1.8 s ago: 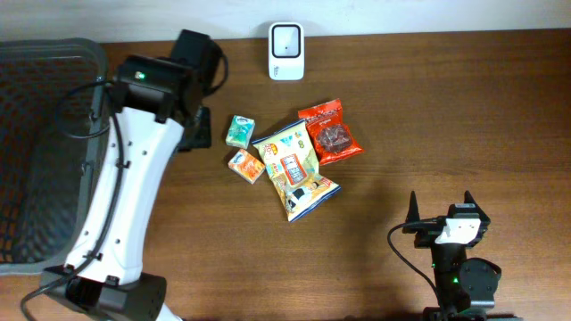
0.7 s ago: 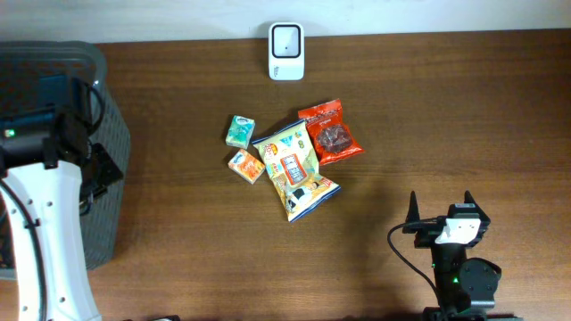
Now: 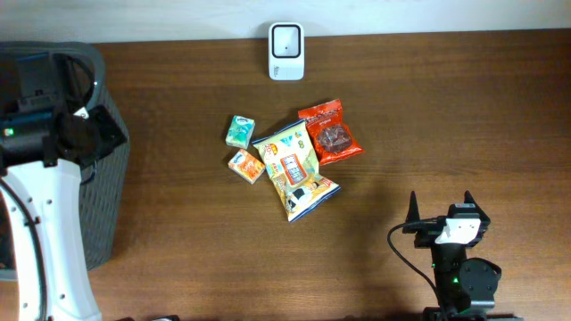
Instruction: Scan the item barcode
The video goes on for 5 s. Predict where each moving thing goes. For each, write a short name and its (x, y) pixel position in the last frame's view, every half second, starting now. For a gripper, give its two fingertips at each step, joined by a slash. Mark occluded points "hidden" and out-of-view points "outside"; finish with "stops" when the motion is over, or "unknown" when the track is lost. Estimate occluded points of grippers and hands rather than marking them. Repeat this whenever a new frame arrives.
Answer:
robot's left gripper: (99, 143)/(99, 143) (103, 120)/(103, 120) (97, 123)/(127, 106) (191, 157)/(238, 156) (160, 161)/(210, 144) stops
robot's right gripper: (414, 194)/(463, 192) (414, 194)/(463, 192) (414, 194)/(463, 192) (414, 194)/(463, 192) (414, 194)/(463, 192) (367, 218)/(406, 189) (377, 207)/(423, 167) (345, 151)/(346, 129) (323, 154)/(356, 162) (330, 122)/(365, 125) (328, 131)/(352, 132)

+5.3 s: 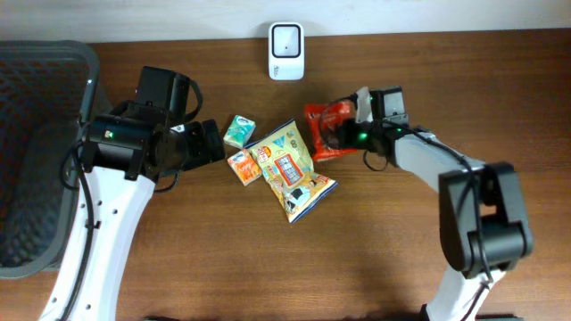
red snack packet: (332, 130) (379, 137) (401, 161) (401, 161) (411, 162) (396, 152) (398, 146) (399, 141) (400, 137) (396, 140) (395, 142)
robot's right gripper: (341, 132)/(341, 132) (397, 132)/(397, 132) (395, 148)/(422, 153) (365, 134)/(405, 135) (396, 154)/(417, 155) (383, 140)/(384, 140) (321, 102)/(322, 103) (335, 124)/(341, 129) (398, 112)/(417, 120) (377, 144)/(403, 141) (366, 146)/(397, 140)

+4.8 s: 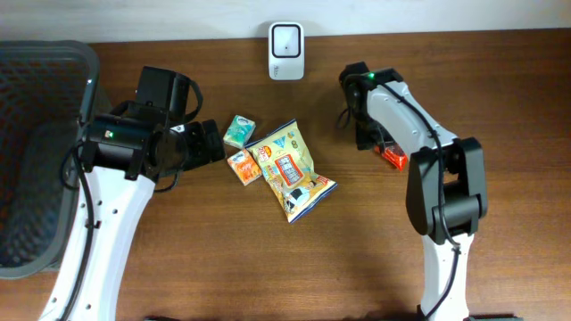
red snack packet: (394, 142) (395, 141) (396, 141) (346, 117) (294, 102) (300, 128) (311, 127) (311, 127) (320, 129) (355, 137) (369, 146)
robot's right gripper: (376, 146)/(404, 142) (354, 131)/(392, 127) (376, 139)/(402, 140) (365, 121)/(366, 121) (296, 104)/(296, 104) (311, 130)/(314, 134) (361, 124)/(369, 129) (298, 115)/(301, 115) (320, 126)/(321, 126) (377, 130)/(383, 131) (374, 152)/(374, 152)

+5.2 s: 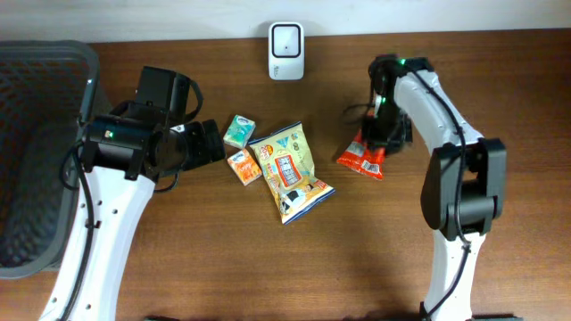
robot's right gripper: (373, 154)/(384, 155) (370, 136)/(384, 137) (376, 148)/(381, 148) (372, 159)/(384, 160) (374, 147)/(416, 146) (349, 126)/(387, 132) (346, 124)/(383, 133) (404, 131)/(440, 150) (392, 129)/(428, 145) (396, 125)/(435, 137) (391, 124)/(427, 138)

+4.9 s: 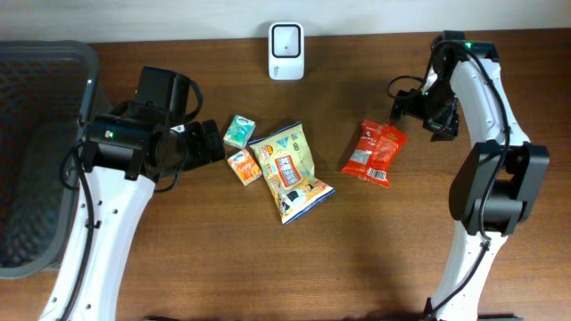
red snack packet: (374, 153) (374, 153) (374, 153) (374, 153) (374, 153) (349, 149) (347, 149) (349, 151) (350, 154) stops
robot's right gripper: (393, 124)/(430, 138) (388, 124)/(425, 140) (380, 135)/(419, 145) (353, 136)/(389, 138) (372, 154)/(372, 154) (348, 146)/(348, 146) (359, 146)/(359, 146) (366, 143)/(373, 144) (351, 152)/(389, 152) (383, 146)/(422, 157) (355, 145)/(388, 155)

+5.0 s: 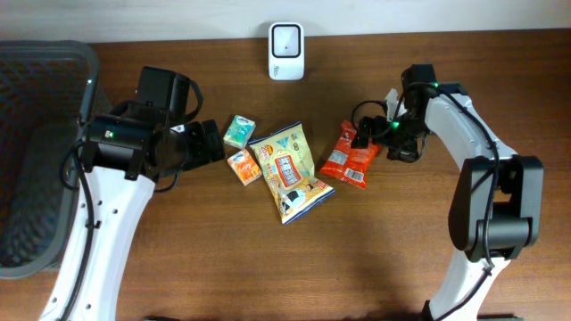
red snack packet: (352, 155) (351, 154) (342, 152) (409, 136) (433, 131) (390, 138) (379, 145) (380, 146) (379, 147) (378, 147) (374, 135)
robot's right gripper: (355, 145)/(388, 155) (355, 154)/(370, 161) (353, 155)/(353, 155) (416, 125)/(416, 125) (443, 134)/(444, 134) (375, 146)/(386, 144) (358, 119)/(388, 118) (362, 138)/(390, 138) (365, 137)/(389, 136) (371, 150)/(389, 150) (371, 126)/(371, 126)

